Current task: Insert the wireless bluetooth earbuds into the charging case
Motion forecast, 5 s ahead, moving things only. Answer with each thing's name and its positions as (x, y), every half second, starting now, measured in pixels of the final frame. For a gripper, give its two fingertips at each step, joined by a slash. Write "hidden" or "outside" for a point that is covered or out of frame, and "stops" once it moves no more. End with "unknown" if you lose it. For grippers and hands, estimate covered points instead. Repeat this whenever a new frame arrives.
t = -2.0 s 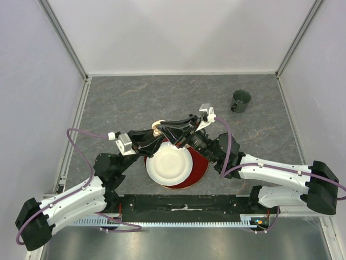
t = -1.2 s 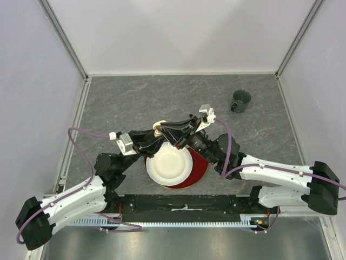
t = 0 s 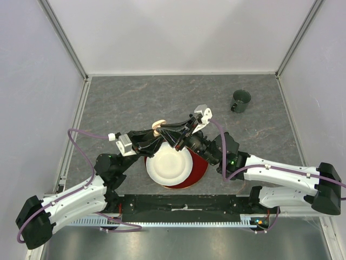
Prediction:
cream earbud charging case: (159, 128) (158, 127) (158, 127) (158, 126) (157, 126) (155, 127) (158, 130) (160, 133) (167, 135) (168, 132) (163, 117)
robot's left gripper: (165, 127)/(168, 132) (164, 126)/(167, 131) (164, 126)/(167, 131) (163, 125)/(167, 130) (162, 125)/(166, 130) (160, 126)/(164, 130) (160, 128)/(164, 133) (165, 133)/(168, 138) (172, 134)/(174, 140) (173, 132)/(176, 137) (153, 103)/(157, 104)
robot's right gripper: (158, 127)/(160, 125) (158, 127)/(159, 125) (157, 127)/(160, 125) (155, 129)/(160, 125) (158, 127)/(164, 122) (166, 121)/(176, 115) (171, 105)/(190, 100) (174, 98)/(191, 95) (163, 115)/(178, 110) (167, 125)/(181, 119) (188, 109)/(206, 108)

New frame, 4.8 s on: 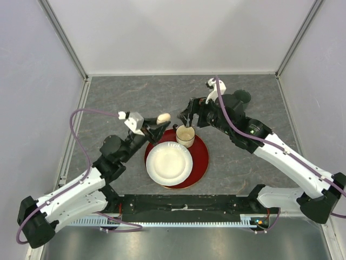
cream earbud charging case: (163, 119) (163, 114) (162, 110) (162, 116) (161, 116) stops
robot's left gripper: (166, 117)/(170, 120) (156, 105)/(159, 104) (165, 114)/(167, 112) (165, 118)/(167, 116) (163, 119)/(165, 116) (160, 119)/(165, 114) (151, 121)/(158, 116) (126, 131)/(135, 125) (123, 150)/(132, 144) (125, 152)/(133, 148) (128, 148)/(135, 144)
robot's right gripper: (179, 114)/(196, 111) (191, 112)/(209, 112) (193, 114)/(211, 115) (193, 115)/(211, 116) (191, 117)/(209, 117) (191, 117)/(209, 117) (191, 119)/(208, 118) (187, 121)/(205, 121) stops

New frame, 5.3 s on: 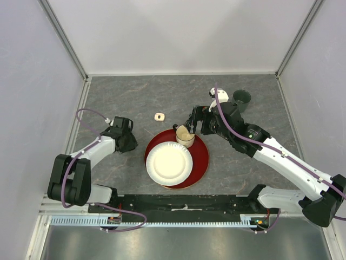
black earbud charging case: hidden hidden (130, 146) (130, 146) (130, 145) (134, 132) (154, 126) (171, 130) (174, 130) stops
robot's left gripper: (127, 150)/(136, 145) (127, 149)/(136, 145) (125, 149)/(135, 145) (126, 149)/(134, 146) (126, 147)/(135, 145) (128, 135)/(137, 134) (151, 127)/(158, 132) (167, 129)/(173, 137) (169, 129)/(175, 137) (171, 130)/(177, 138) (173, 130)/(178, 137)
robot's right gripper: (185, 123)/(203, 122) (186, 124)/(203, 123) (186, 124)/(203, 123) (186, 124)/(203, 123) (185, 125)/(202, 124) (184, 126)/(200, 125) (177, 127)/(192, 126) (173, 130)/(184, 129) (172, 130)/(181, 128) (173, 129)/(177, 129) (173, 130)/(176, 130)

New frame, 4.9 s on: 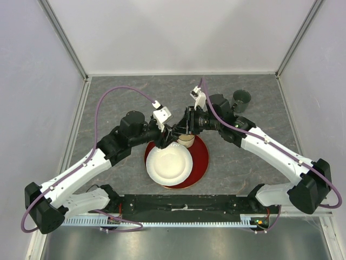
black earbud charging case: (176, 131) (176, 129) (183, 113) (184, 118) (184, 119) (185, 118) (185, 118) (186, 118) (186, 118) (184, 116) (183, 115)
robot's left gripper: (173, 130)/(178, 137) (172, 126)/(181, 138) (159, 121)/(172, 137) (166, 113)/(177, 122) (181, 118)/(185, 124) (186, 118)/(189, 123) (188, 120)/(189, 122) (189, 120)/(190, 122) (188, 119)/(190, 121) (185, 117)/(187, 121) (183, 116)/(185, 120)
robot's right gripper: (173, 130)/(176, 130) (174, 129)/(177, 128) (182, 111)/(184, 111) (184, 117)/(184, 115) (185, 118)/(185, 116) (185, 118)/(186, 115) (185, 118)/(185, 115) (185, 118)/(186, 115) (182, 118)/(184, 115) (180, 109)/(184, 114) (179, 112)/(182, 119)

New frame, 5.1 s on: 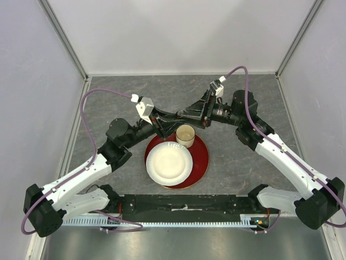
black earbud charging case: (183, 115) (182, 115) (182, 115) (182, 115) (181, 115) (181, 115) (181, 115) (181, 115) (181, 115) (178, 120) (180, 125)
robot's left gripper: (183, 116)/(185, 120) (182, 116)/(185, 120) (181, 116)/(184, 120) (181, 116)/(184, 120) (181, 116)/(184, 122) (180, 114)/(184, 121) (184, 114)/(187, 121) (185, 113)/(188, 118) (186, 112)/(188, 117) (181, 120)/(184, 124) (185, 127)/(187, 131)
robot's right gripper: (179, 113)/(182, 119) (179, 114)/(182, 120) (181, 111)/(183, 119) (181, 111)/(183, 118) (181, 111)/(182, 116) (181, 111)/(182, 117) (181, 111)/(181, 117) (181, 111)/(181, 117) (181, 111)/(181, 116) (183, 111)/(188, 116) (188, 121)/(195, 115)

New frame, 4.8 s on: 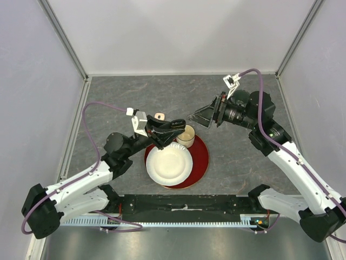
black earbud charging case: (178, 125) (182, 126) (182, 127) (181, 126) (179, 127) (172, 130) (166, 133) (163, 135) stops
robot's left gripper: (182, 124)/(184, 129) (186, 126)/(188, 131) (187, 128)/(189, 132) (186, 128)/(187, 133) (185, 129)/(186, 134) (177, 132)/(179, 137) (171, 135)/(173, 140) (168, 136)/(170, 142) stops
robot's right gripper: (188, 116)/(195, 112) (187, 127)/(194, 121) (186, 127)/(193, 121) (185, 122)/(191, 117) (184, 120)/(189, 115) (187, 107)/(195, 106) (198, 114)/(213, 118) (201, 112)/(211, 113) (201, 115)/(209, 116) (200, 117)/(207, 118) (200, 118)/(206, 118)

